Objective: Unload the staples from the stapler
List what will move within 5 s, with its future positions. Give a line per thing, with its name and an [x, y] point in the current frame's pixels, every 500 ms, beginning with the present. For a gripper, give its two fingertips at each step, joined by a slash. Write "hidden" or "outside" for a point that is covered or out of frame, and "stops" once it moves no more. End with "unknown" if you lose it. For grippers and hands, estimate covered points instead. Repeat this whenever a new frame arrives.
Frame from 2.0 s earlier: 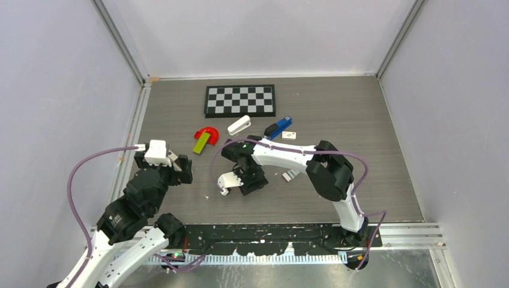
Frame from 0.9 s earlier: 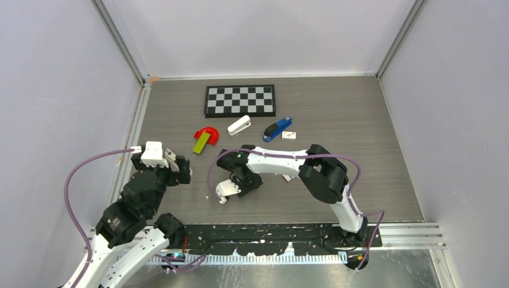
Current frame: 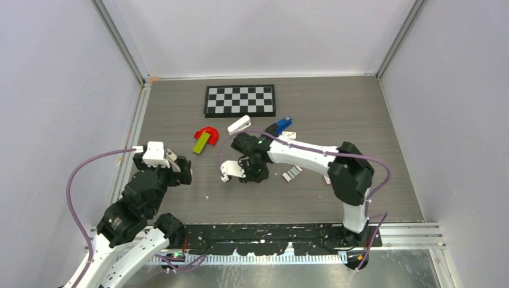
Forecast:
robot's right gripper: [258, 181]/[257, 178] [271, 173]/[271, 170] [278, 165]/[279, 163] [277, 165]/[279, 163] [277, 165]/[279, 163] [278, 164]/[280, 162] [285, 163]/[287, 161] [289, 166]/[291, 164] [289, 169]/[291, 167] stops

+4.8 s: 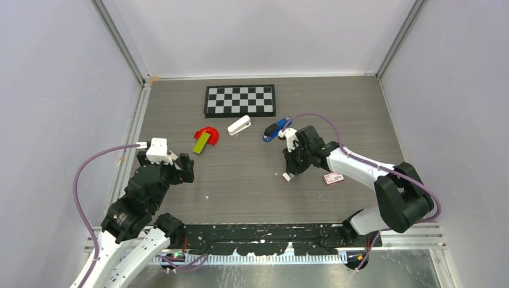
robot's left gripper: [166, 158]/[193, 159] [167, 158]/[193, 159] [166, 158]/[193, 159] [166, 158]/[193, 159] [166, 158]/[193, 159] [166, 158]/[193, 159] [206, 158]/[226, 164] [243, 173]/[259, 185] [261, 176]/[274, 194] [276, 170]/[289, 189] [279, 170]/[292, 188]
robot's right gripper: [288, 171]/[290, 169] [288, 171]/[290, 170] [287, 172]/[289, 170] [287, 172]/[290, 170] [288, 173]/[290, 171] [287, 174]/[291, 170] [291, 164]/[296, 158] [303, 163]/[309, 154] [306, 164]/[313, 155] stops

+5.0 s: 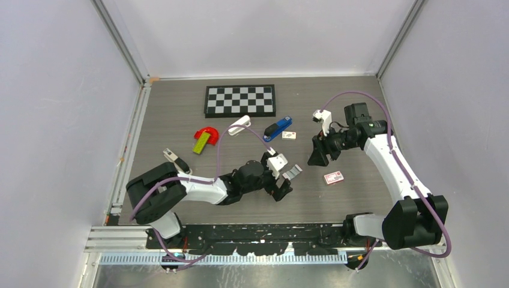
open tray of staples: [292, 173] [292, 173] [292, 173] [292, 173] [292, 173] [292, 173] hidden [282, 183] [276, 188] stops
robot's left gripper: [279, 170]/[292, 188] [278, 168]/[292, 185] [280, 167]/[293, 185] [289, 164]/[300, 183] [288, 162]/[298, 177] [288, 166]/[296, 178] [291, 169]/[295, 176] [277, 181]/[280, 188] [272, 185]/[275, 193] stops
robot's right gripper: [309, 163]/[316, 154] [309, 163]/[316, 154] [309, 163]/[316, 154] [309, 163]/[316, 154] [310, 162]/[317, 154] [310, 162]/[317, 154] [310, 162]/[318, 154] [314, 166]/[319, 156] [325, 178]/[324, 160] [339, 178]/[332, 162] [338, 181]/[332, 165]

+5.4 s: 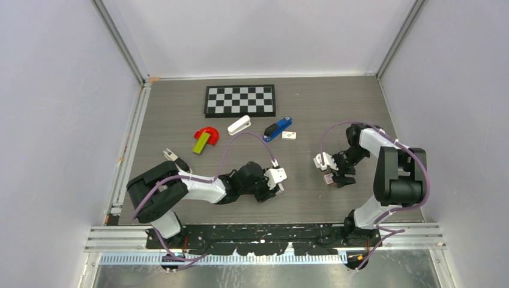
open tray of staples: [275, 189] [276, 189] [277, 189] [278, 190] [282, 190] [288, 188] [292, 186] [294, 184] stops
red and white staple box sleeve: [333, 177] [333, 179] [332, 180] [329, 181] [322, 182] [313, 182] stops
robot's left gripper: [273, 186]/[276, 194] [274, 187]/[277, 194] [275, 188]/[277, 195] [276, 188]/[278, 196] [281, 188]/[284, 195] [286, 186]/[289, 193] [290, 183]/[293, 190] stops
robot's right gripper: [338, 187]/[332, 172] [337, 186]/[332, 174] [333, 186]/[329, 176] [334, 188]/[331, 178] [326, 186]/[324, 177] [313, 186]/[310, 179] [310, 188]/[308, 179] [310, 189]/[307, 178] [315, 193]/[313, 177] [314, 189]/[312, 178] [313, 189]/[311, 179]

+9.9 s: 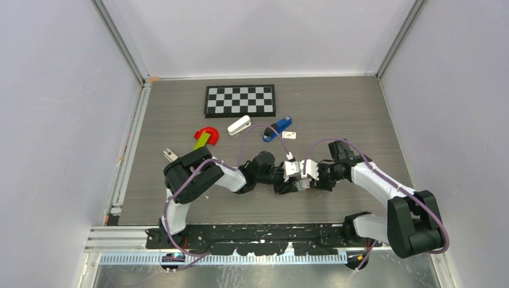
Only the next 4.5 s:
robot's left gripper: [297, 183]/[298, 190] [297, 183]/[299, 190] [297, 182]/[299, 190] [298, 182]/[300, 189] [299, 182]/[301, 189] [299, 182]/[301, 190] [300, 182]/[302, 189] [300, 183]/[304, 197] [289, 180]/[297, 197] [280, 183]/[284, 187]
robot's right gripper: [314, 188]/[314, 177] [315, 188]/[314, 176] [315, 187]/[314, 176] [315, 186]/[315, 177] [314, 187]/[314, 176] [314, 187]/[314, 176] [314, 187]/[314, 174] [319, 196]/[318, 177] [322, 195]/[319, 175] [323, 188]/[324, 180]

